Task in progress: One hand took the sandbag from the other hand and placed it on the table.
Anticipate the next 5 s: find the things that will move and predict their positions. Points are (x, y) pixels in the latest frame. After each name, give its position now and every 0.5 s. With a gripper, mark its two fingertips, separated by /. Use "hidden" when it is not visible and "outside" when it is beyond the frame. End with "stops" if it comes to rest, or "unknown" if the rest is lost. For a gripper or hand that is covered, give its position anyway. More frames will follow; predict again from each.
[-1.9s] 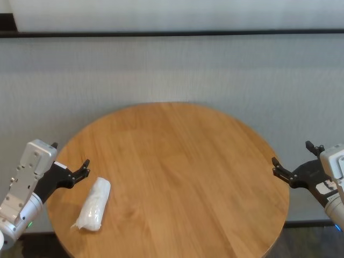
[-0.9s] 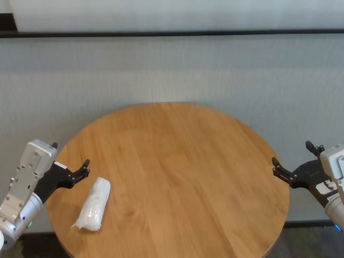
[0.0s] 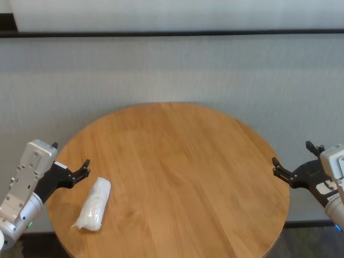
left gripper: (56, 144)/(88, 160) (56, 143)/(88, 160) (57, 143)/(88, 160) (57, 143)/(89, 160) (59, 144)/(91, 161) (68, 149)/(98, 165) (73, 160)/(103, 175) (80, 175)/(110, 189) (80, 188)/(111, 202) (79, 195)/(109, 208) (74, 200)/(104, 212)

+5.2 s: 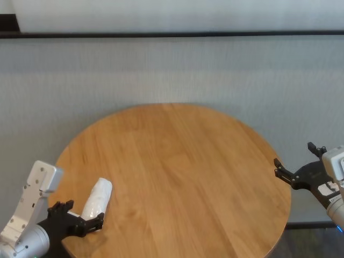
left gripper: (73, 201)/(103, 213) (74, 200)/(104, 213) (75, 200)/(105, 213) (79, 204)/(108, 215) (80, 205)/(109, 217) (80, 206)/(109, 218) (80, 207)/(108, 220) (80, 209)/(108, 222) (79, 209)/(107, 222) (80, 209)/(106, 221) (82, 210)/(104, 220)

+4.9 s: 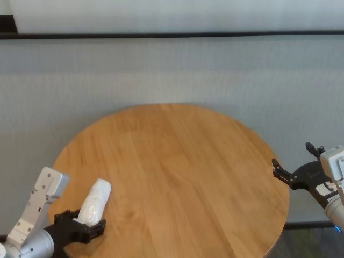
white plastic-wrapped sandbag: (94, 205) (97, 204) (97, 204) (97, 204) (97, 204) (97, 204) (102, 201) (111, 187) (122, 171) (133, 155) (147, 154)
left gripper: (82, 210)/(104, 220) (83, 211)/(102, 219) (84, 211)/(102, 219) (84, 211)/(102, 219) (84, 211)/(102, 219) (85, 211)/(103, 219) (88, 209)/(106, 217) (95, 192)/(113, 204) (105, 174)/(121, 189) (114, 157)/(129, 175) (126, 155)/(139, 176)

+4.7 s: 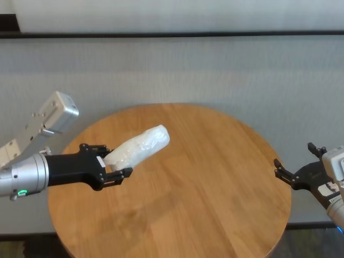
white plastic-wrapped sandbag: (138, 149) (153, 158) (168, 167) (170, 173) (168, 174) stops
left gripper: (117, 151)/(132, 170) (132, 158)/(144, 180) (147, 166)/(156, 190) (149, 170)/(157, 195) (147, 171)/(155, 196) stops
right gripper: (275, 160)/(309, 144) (275, 160)/(309, 144) (275, 160)/(309, 144) (275, 160)/(309, 144) (275, 160)/(309, 144) (273, 158)/(305, 136) (270, 160)/(300, 130) (268, 171)/(291, 131) (260, 187)/(280, 146) (248, 203)/(265, 162) (235, 208)/(252, 167)

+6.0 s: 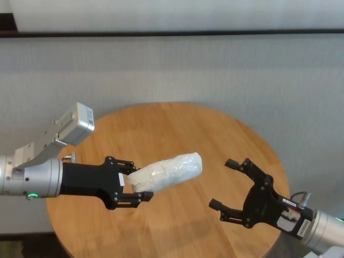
right gripper: (210, 203)/(226, 163) (204, 199)/(217, 161) (197, 195)/(208, 158) (190, 189)/(200, 153) (184, 185)/(193, 150) (180, 181)/(189, 145) (178, 182)/(187, 146) (177, 181)/(185, 146) stops

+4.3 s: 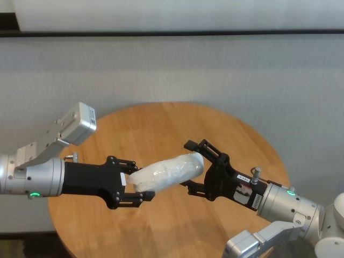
right gripper: (176, 181)/(184, 145) (177, 181)/(185, 144) (177, 181)/(185, 145) (177, 181)/(185, 145) (177, 181)/(185, 145) (177, 180)/(185, 145) (178, 175)/(183, 150) (180, 170)/(182, 156) stops

